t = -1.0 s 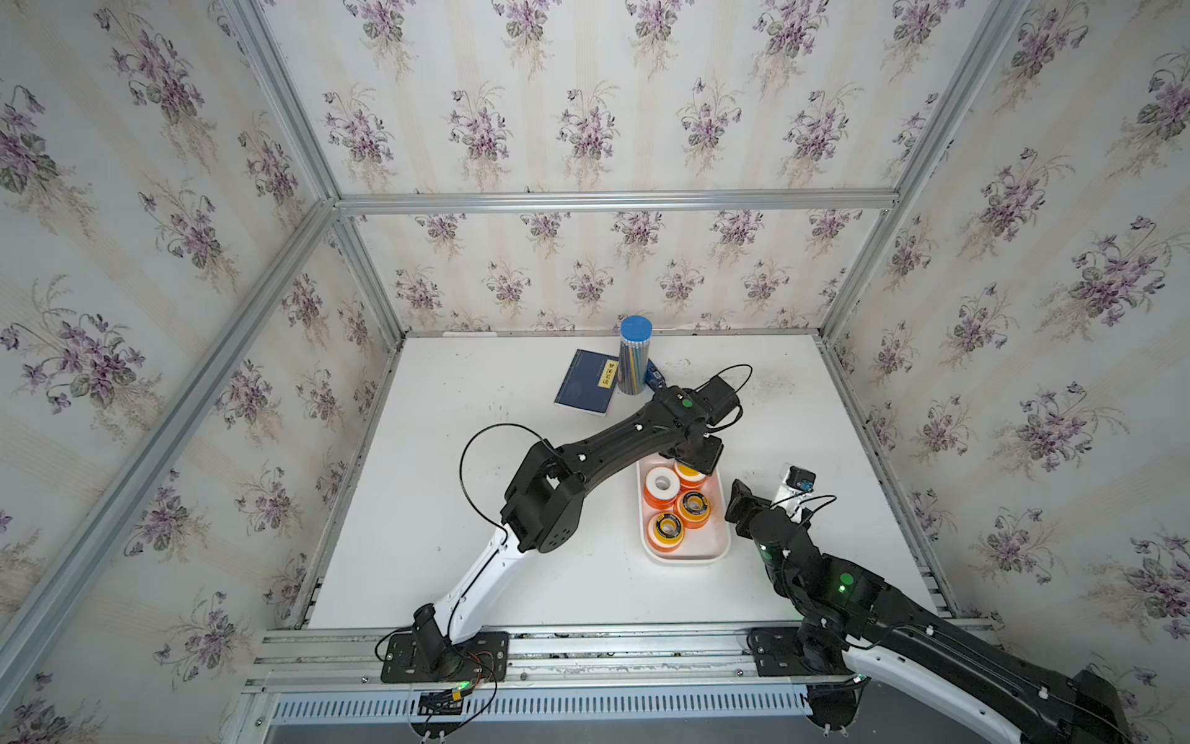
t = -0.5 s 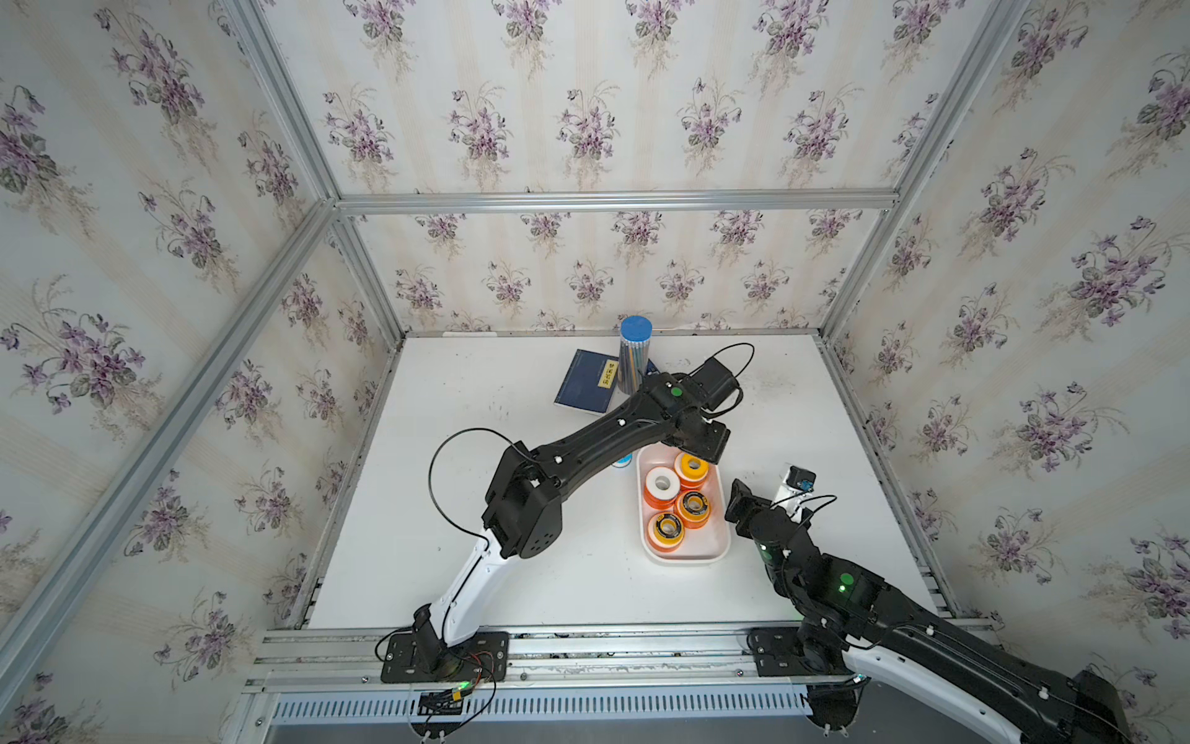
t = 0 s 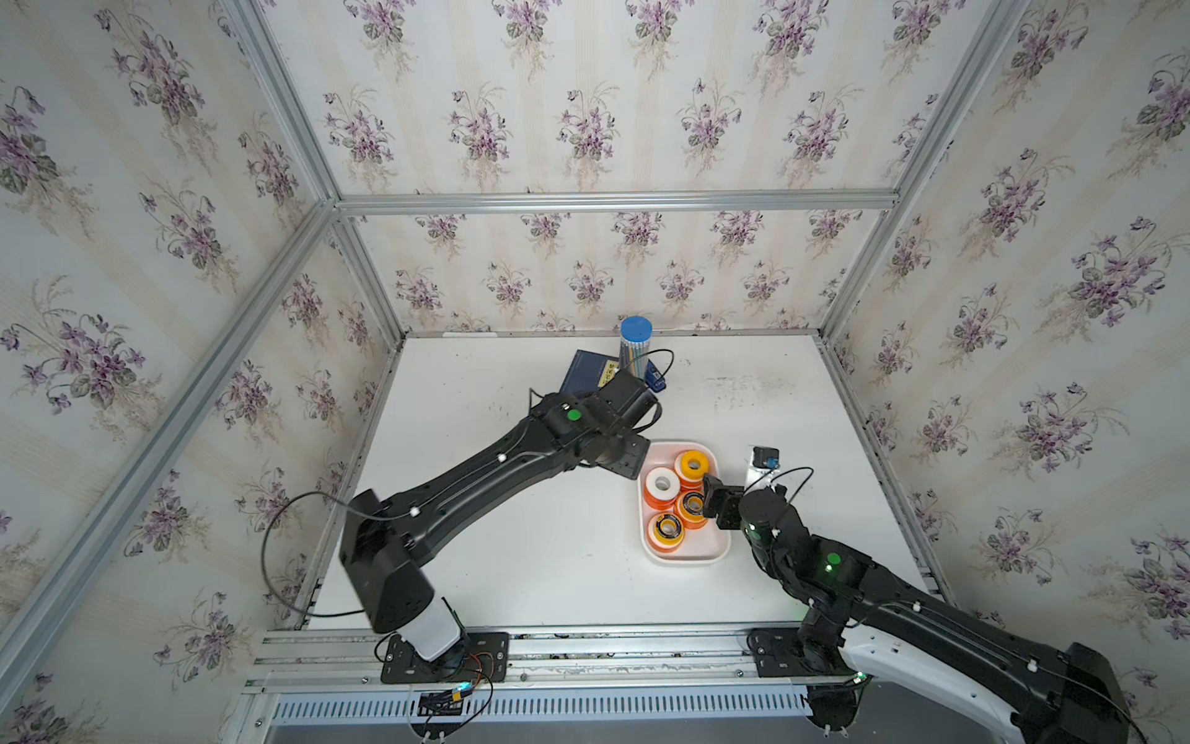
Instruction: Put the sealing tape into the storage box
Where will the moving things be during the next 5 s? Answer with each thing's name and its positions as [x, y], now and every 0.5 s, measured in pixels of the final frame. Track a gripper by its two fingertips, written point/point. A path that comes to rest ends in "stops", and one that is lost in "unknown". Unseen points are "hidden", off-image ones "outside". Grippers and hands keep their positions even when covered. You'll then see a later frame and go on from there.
blue sealing tape roll: hidden [619, 456] [619, 456] [619, 456] [619, 456] hidden hidden hidden hidden hidden [666, 485]
robot's left gripper: [609, 445]/[641, 458] [512, 509]/[547, 520] [516, 512]/[550, 523] [515, 511]/[550, 522] [516, 511]/[551, 522] [516, 510]/[551, 521] [516, 509]/[551, 520] [517, 509]/[552, 520] [517, 508]/[554, 519] [496, 482]/[549, 492] [439, 465]/[490, 460]
robot's right gripper: [706, 477]/[750, 478] [605, 440]/[646, 424] [596, 447]/[630, 430] [602, 460]/[629, 443] [606, 462]/[625, 449] [608, 448]/[628, 436] [649, 478]/[671, 467] [654, 487]/[676, 475] [652, 488]/[678, 474] [659, 442]/[693, 430] [747, 449]/[799, 460]

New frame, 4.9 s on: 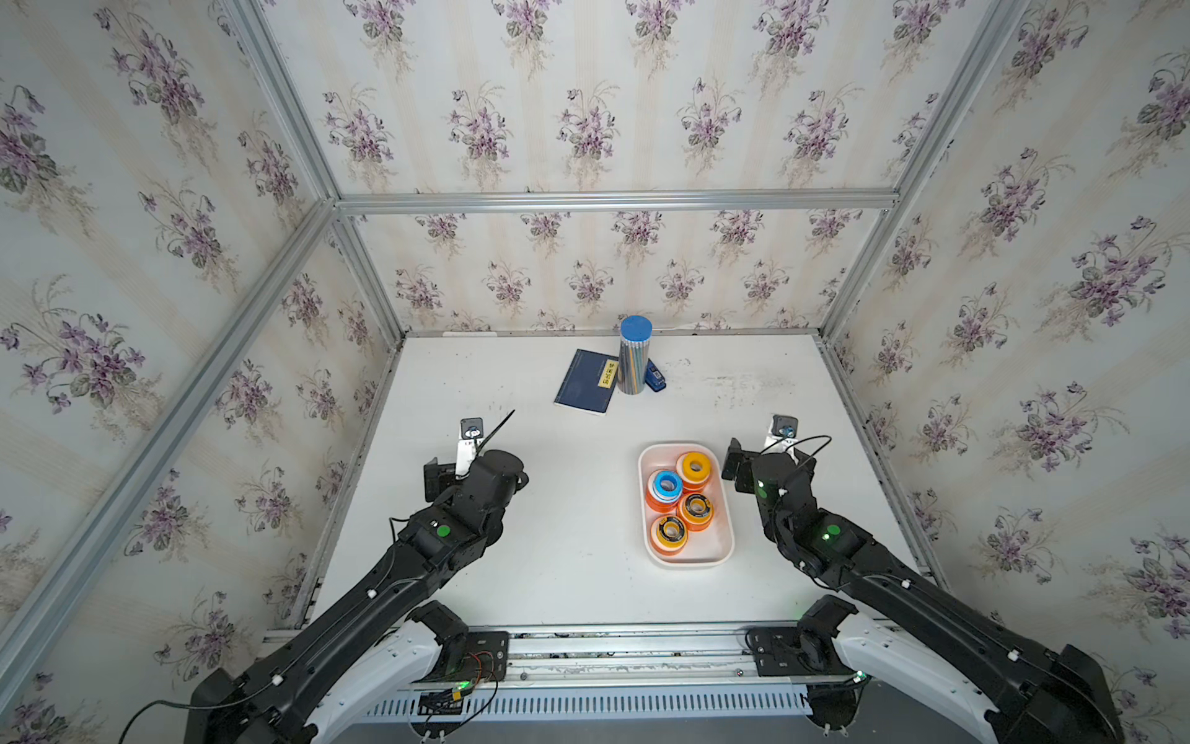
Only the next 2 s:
robot's left gripper: [443, 461]/[497, 455] [434, 456]/[481, 454] [451, 437]/[495, 438] stops
robot's right gripper: [732, 440]/[785, 446] [775, 451]/[825, 469] [776, 433]/[825, 449] [767, 433]/[814, 442] [765, 421]/[811, 429]

